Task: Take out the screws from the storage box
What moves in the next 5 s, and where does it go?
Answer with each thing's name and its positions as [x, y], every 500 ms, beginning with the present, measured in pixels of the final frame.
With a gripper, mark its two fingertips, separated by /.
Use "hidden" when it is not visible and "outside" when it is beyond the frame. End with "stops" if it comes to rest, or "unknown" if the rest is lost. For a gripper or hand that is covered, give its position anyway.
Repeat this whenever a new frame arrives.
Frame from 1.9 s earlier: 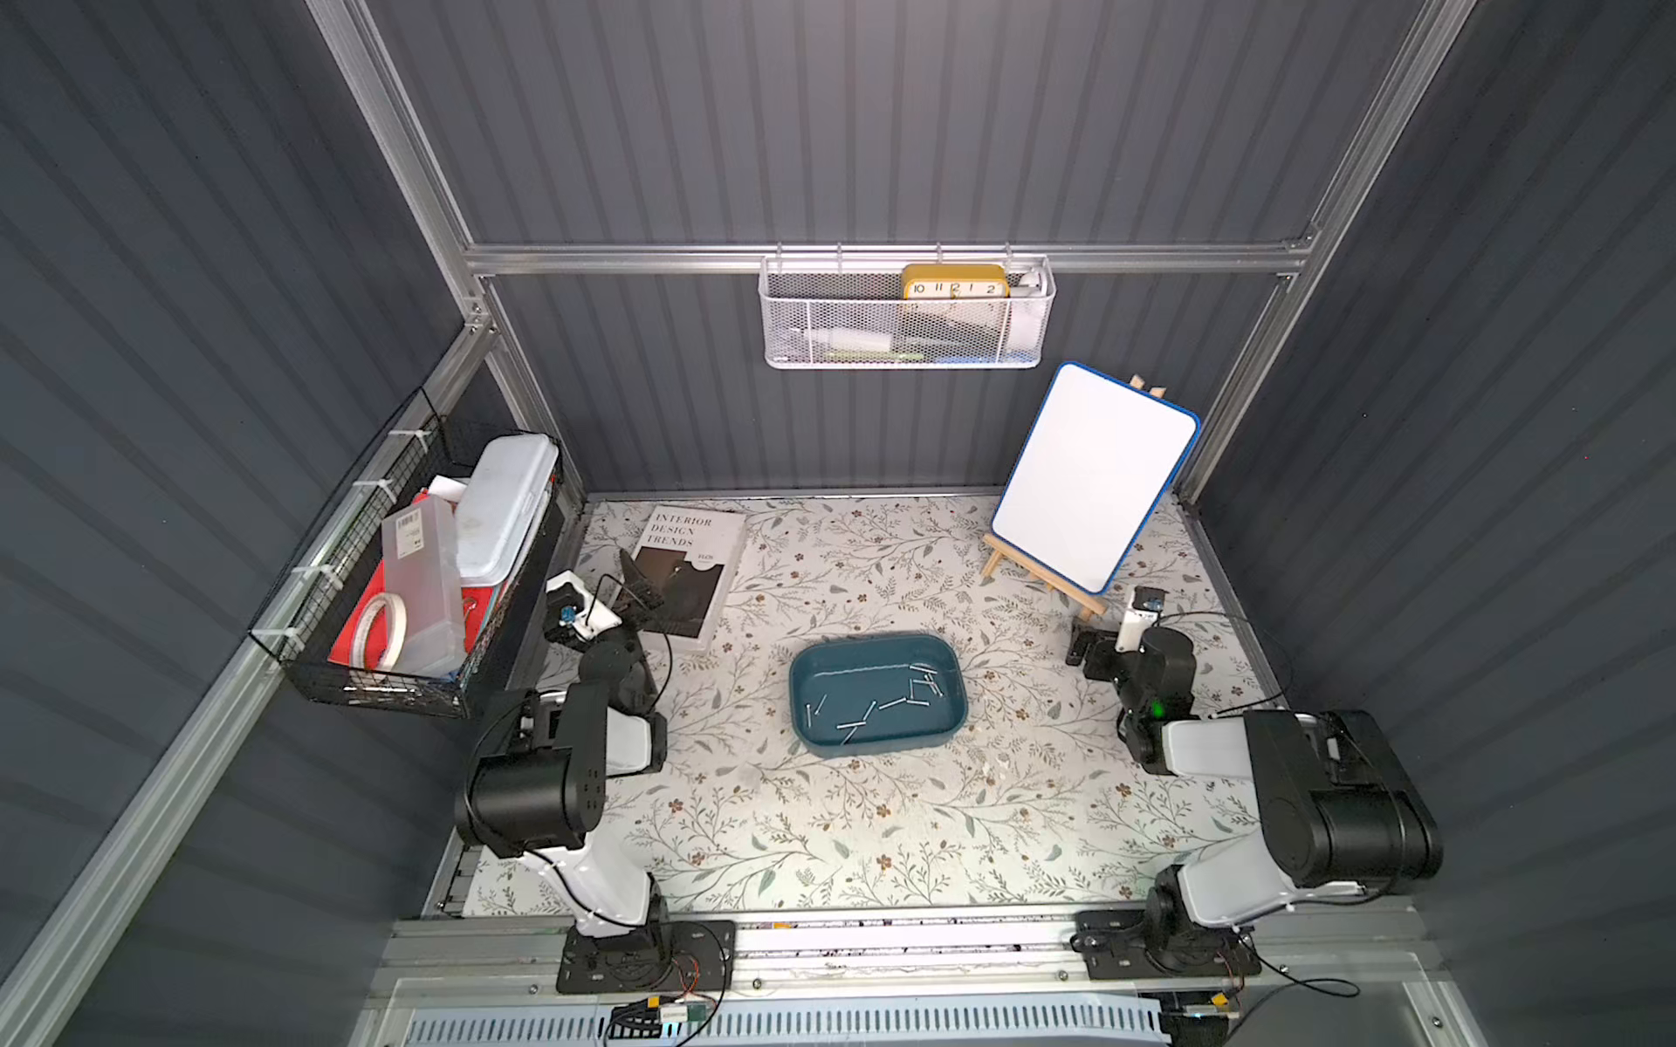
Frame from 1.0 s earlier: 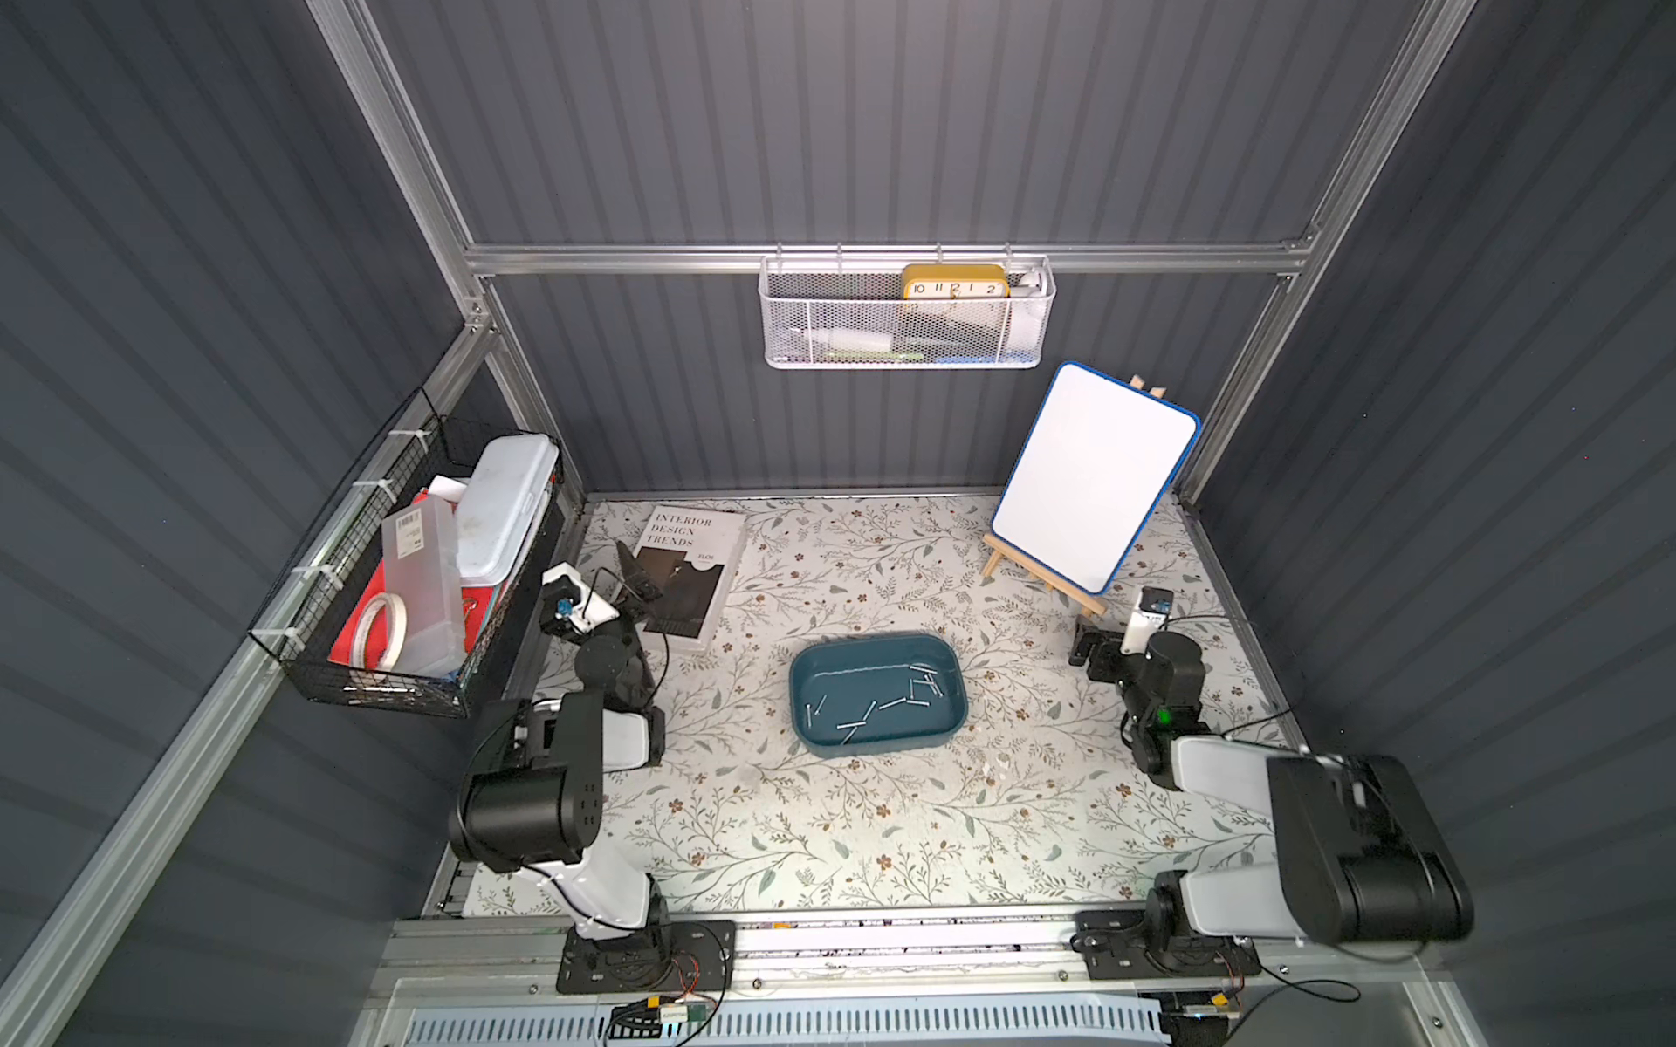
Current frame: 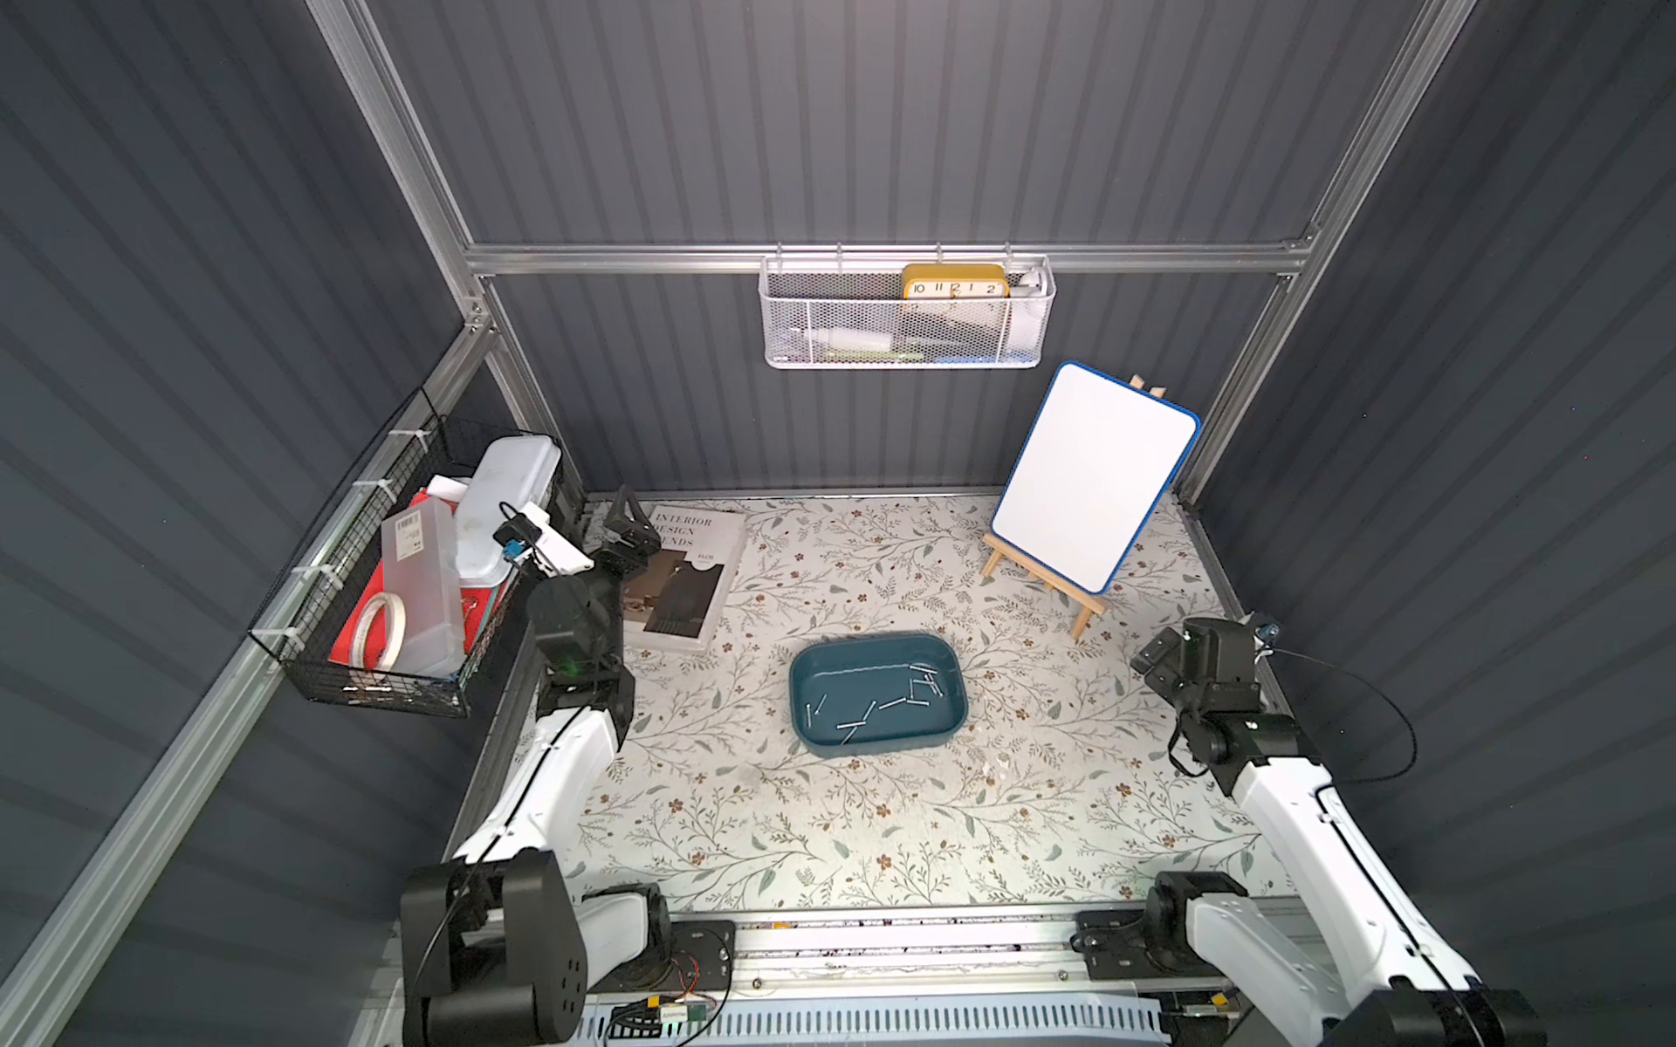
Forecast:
robot's left gripper: [575, 523]/[629, 490] [572, 505]/[621, 467] [689, 516]/[736, 487] [739, 546]/[786, 522] [759, 562]/[800, 539] [764, 612]/[803, 589] [767, 640]/[806, 616] stops
robot's right gripper: [1162, 651]/[1223, 698] [1131, 652]/[1193, 689] [1071, 647]/[1131, 660] [976, 666]/[1030, 653] [928, 705]/[965, 683] [917, 693]/[940, 676] [917, 687]/[935, 669] [920, 684]/[931, 667] [920, 682]/[930, 665] [922, 684]/[929, 674] [922, 683]/[925, 679]

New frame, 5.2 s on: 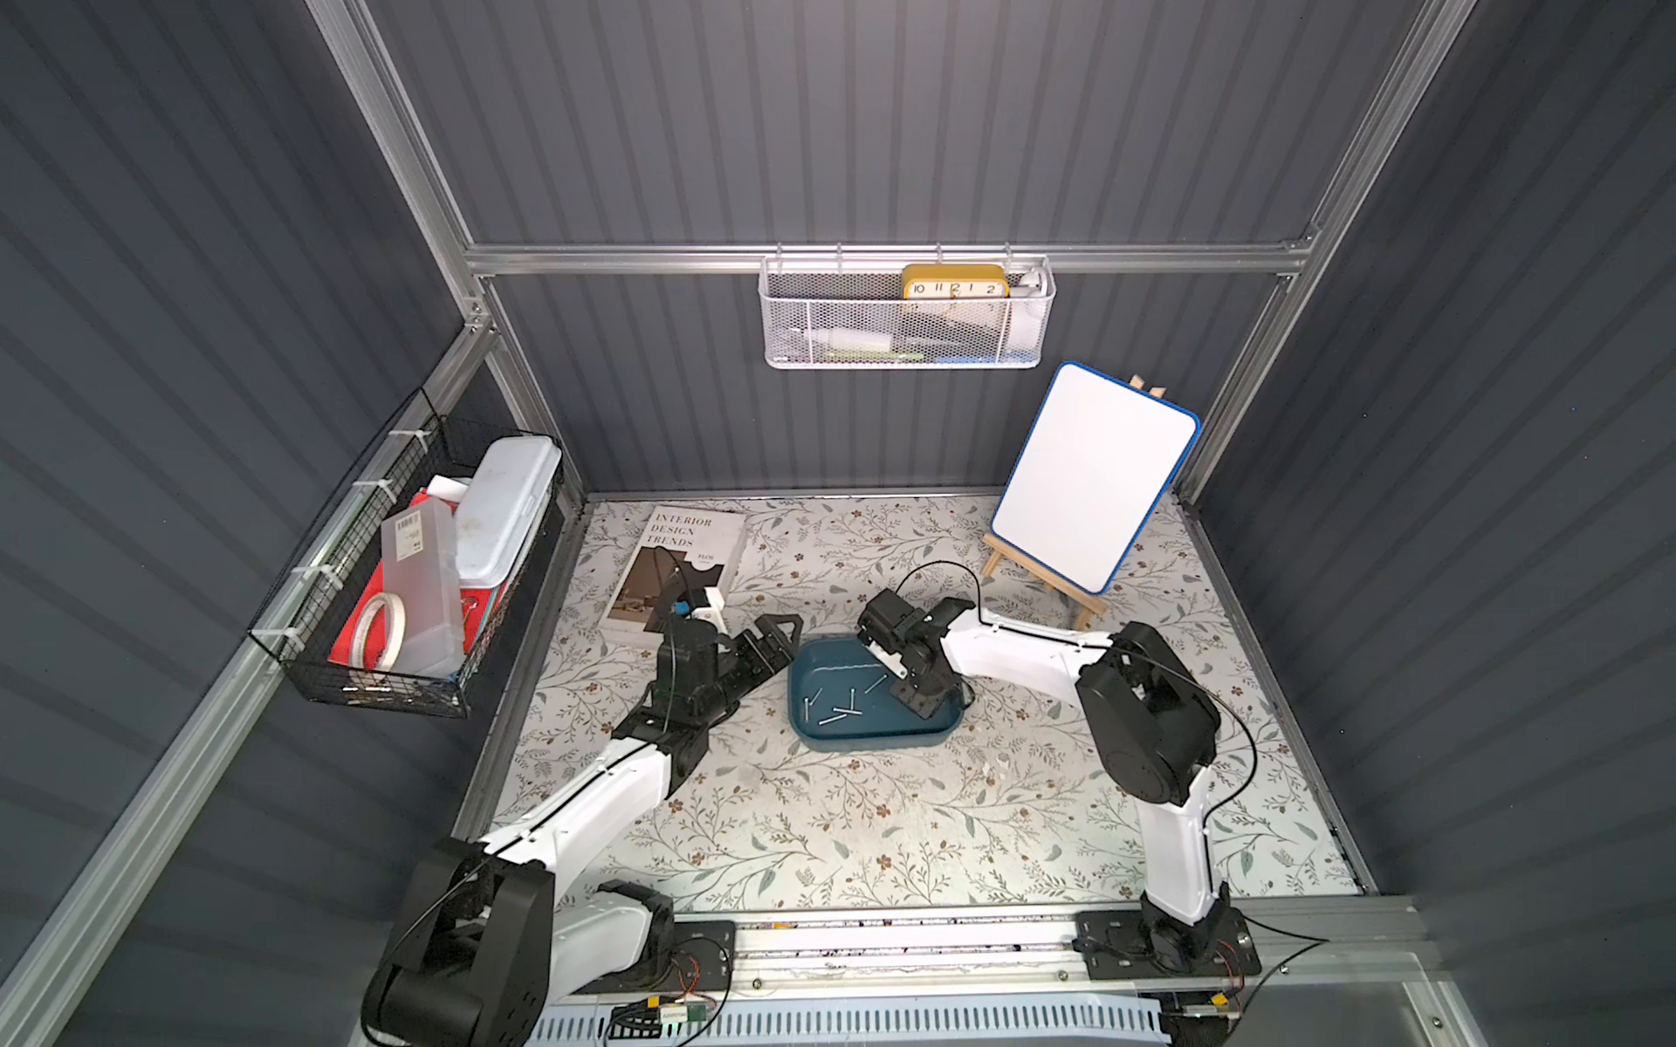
robot's left gripper: [763, 649]/[799, 621] [763, 651]/[799, 623] [755, 657]/[793, 627] [751, 642]/[789, 611] [750, 641]/[787, 610] [752, 650]/[789, 617] [755, 673]/[792, 639] [765, 687]/[801, 655] [782, 669]/[817, 640] stops
robot's right gripper: [924, 687]/[927, 682] [920, 681]/[923, 677] [915, 677]/[919, 675] [964, 666]/[970, 665] [1040, 688]/[1046, 689] [1017, 709]/[1022, 709] [1008, 714]/[1013, 714] [1006, 712]/[1022, 711] [968, 648]/[986, 646] [907, 675]/[921, 673] [897, 681]/[910, 680]

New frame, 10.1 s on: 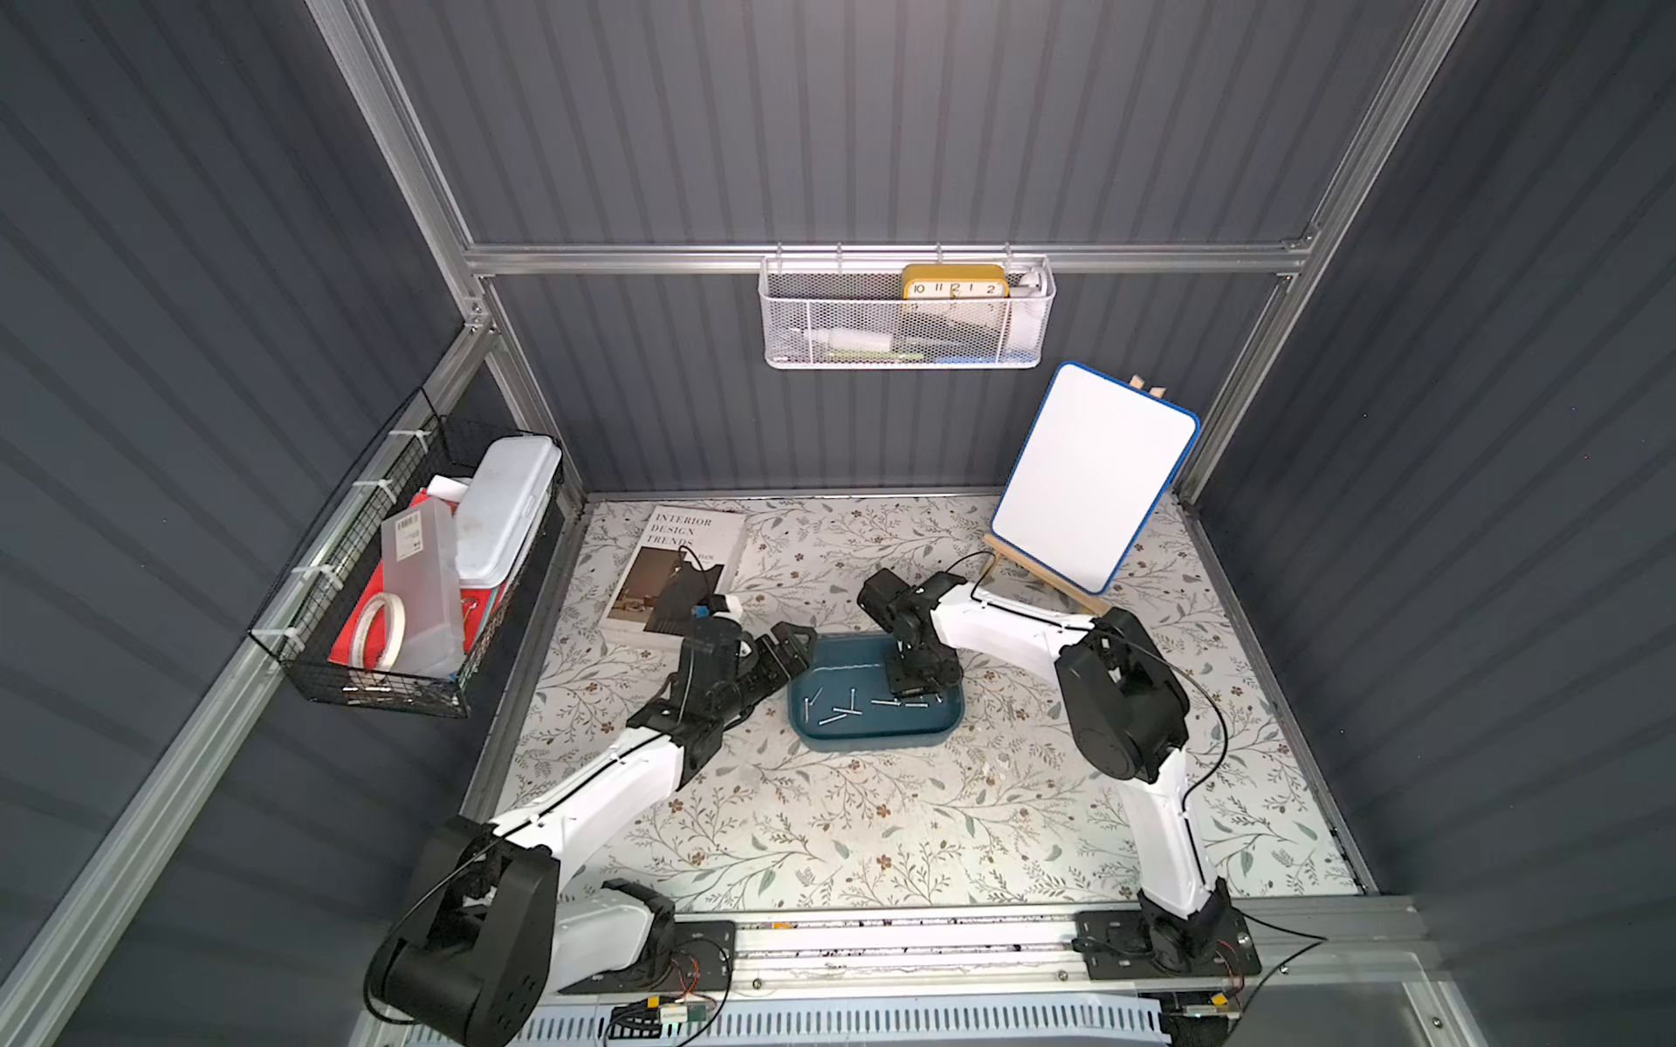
robot's right gripper: [916, 686]/[919, 686] [912, 669]/[915, 669] [925, 657]/[928, 657] [997, 673]/[1000, 673] [990, 701]/[993, 701] [988, 712]/[998, 712] [993, 680]/[1006, 679] [908, 635]/[924, 631] [921, 673]/[935, 668] [927, 691]/[942, 687] [923, 693]/[935, 690]

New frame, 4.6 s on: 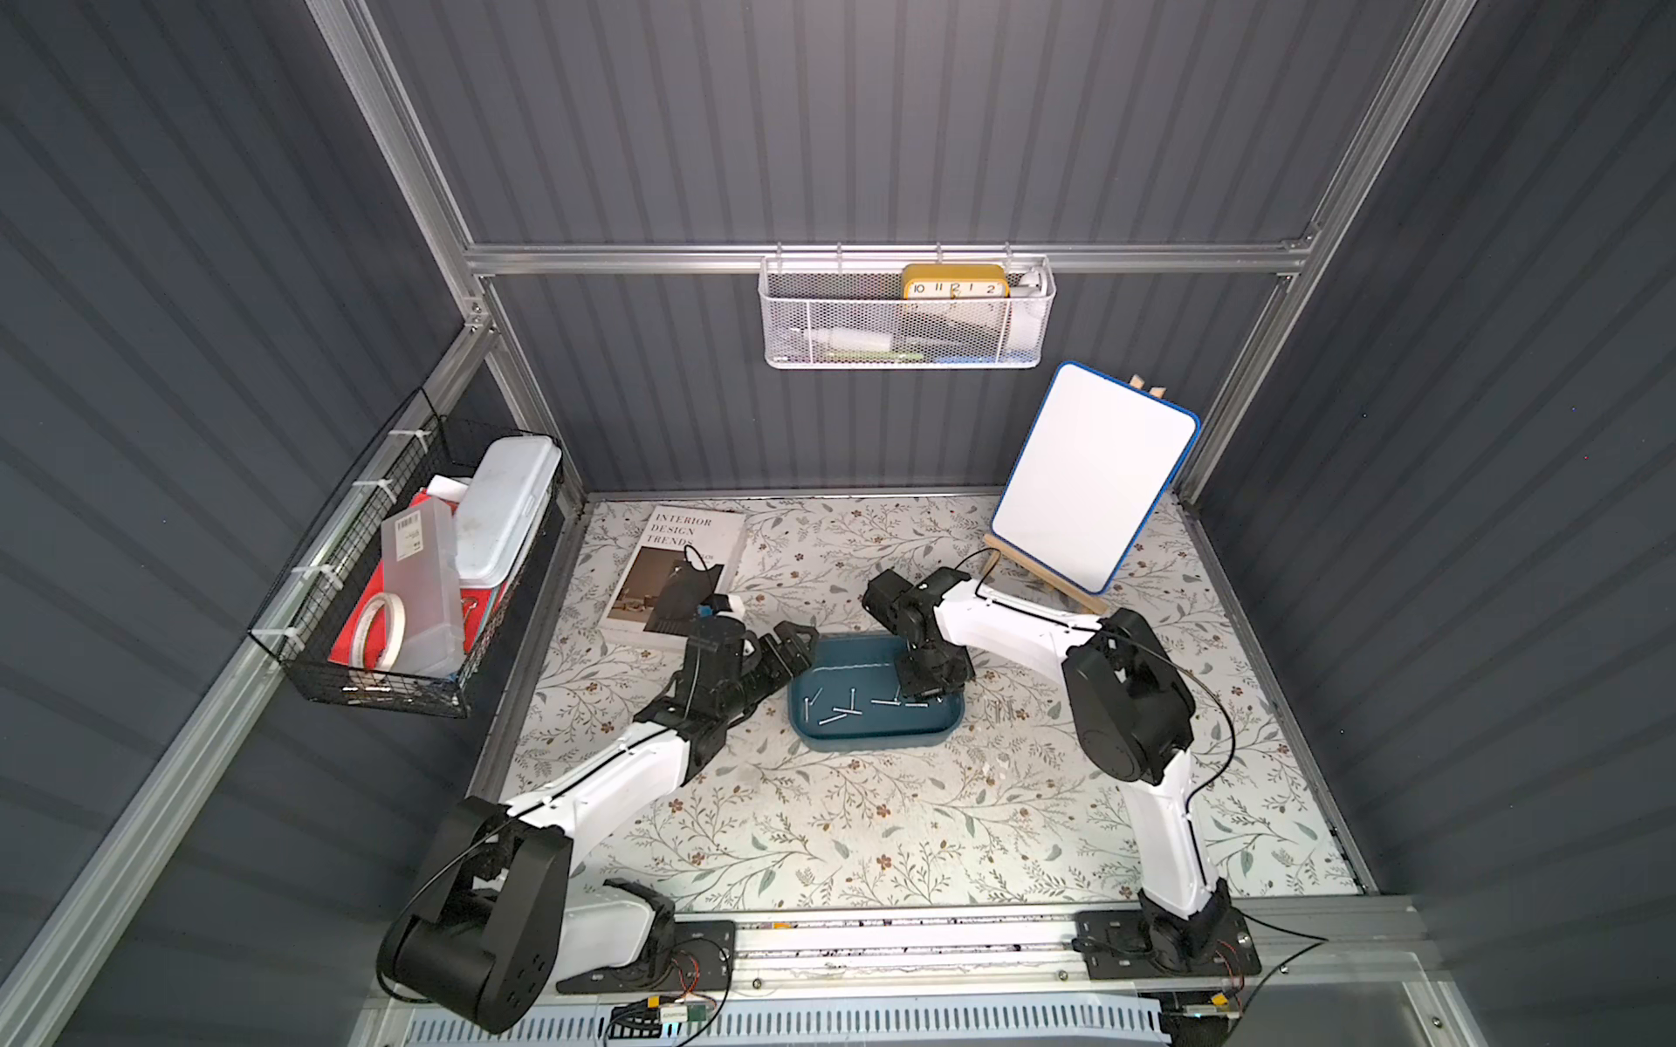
robot's right gripper: [926, 693]/[940, 689] [922, 693]/[931, 691] [919, 690]/[924, 689] [913, 676]/[918, 675] [921, 653]/[927, 652] [1021, 675]/[1026, 675] [1020, 703]/[1027, 703] [1018, 713]/[1025, 713] [1016, 713]/[1029, 713] [1013, 685]/[1029, 686] [1022, 656]/[1040, 658]

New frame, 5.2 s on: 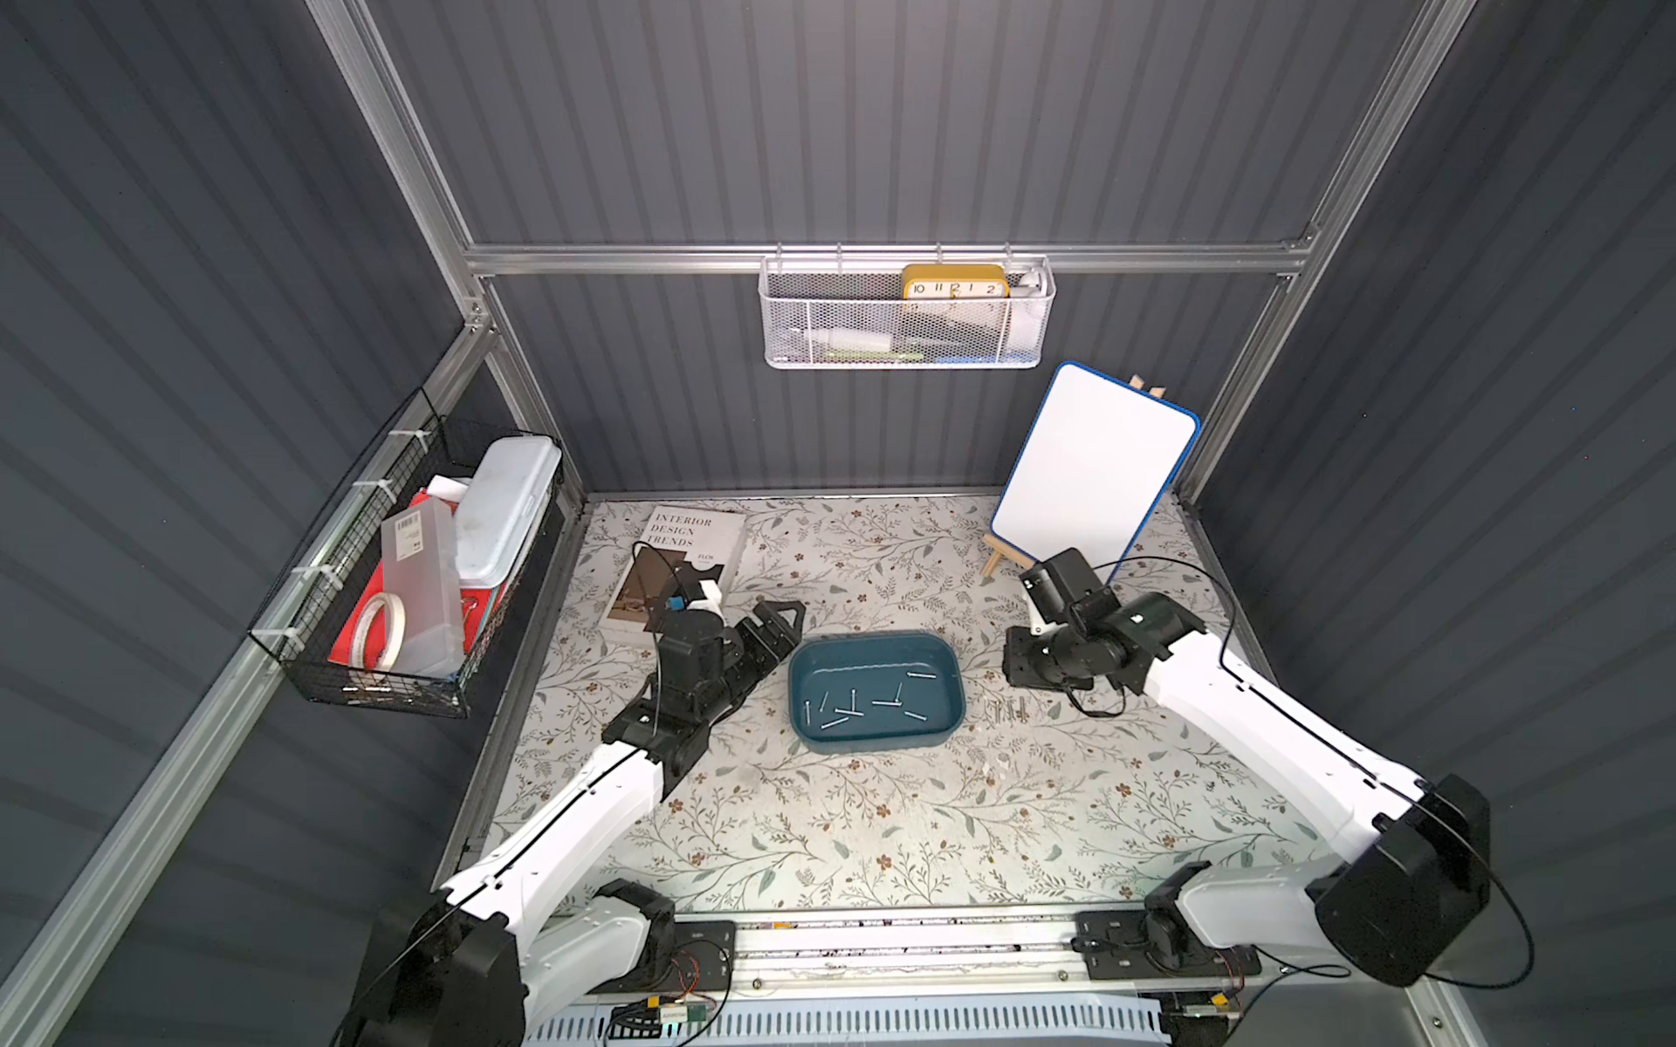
robot's left gripper: [769, 642]/[801, 608] [769, 661]/[801, 626] [774, 672]/[808, 638] [773, 677]/[808, 643] [773, 677]/[808, 643] [773, 677]/[808, 643] [773, 677]/[807, 643] [772, 678]/[807, 644] [770, 679]/[805, 645] [767, 676]/[803, 641] [768, 664]/[803, 629]
robot's right gripper: [1003, 665]/[1022, 667] [895, 671]/[915, 667] [883, 695]/[908, 693] [881, 706]/[904, 703] [898, 688]/[909, 687] [900, 685]/[913, 684] [898, 691]/[903, 690] [901, 681]/[906, 680] [902, 667]/[907, 666] [974, 666]/[979, 666] [1045, 706]/[1050, 706]

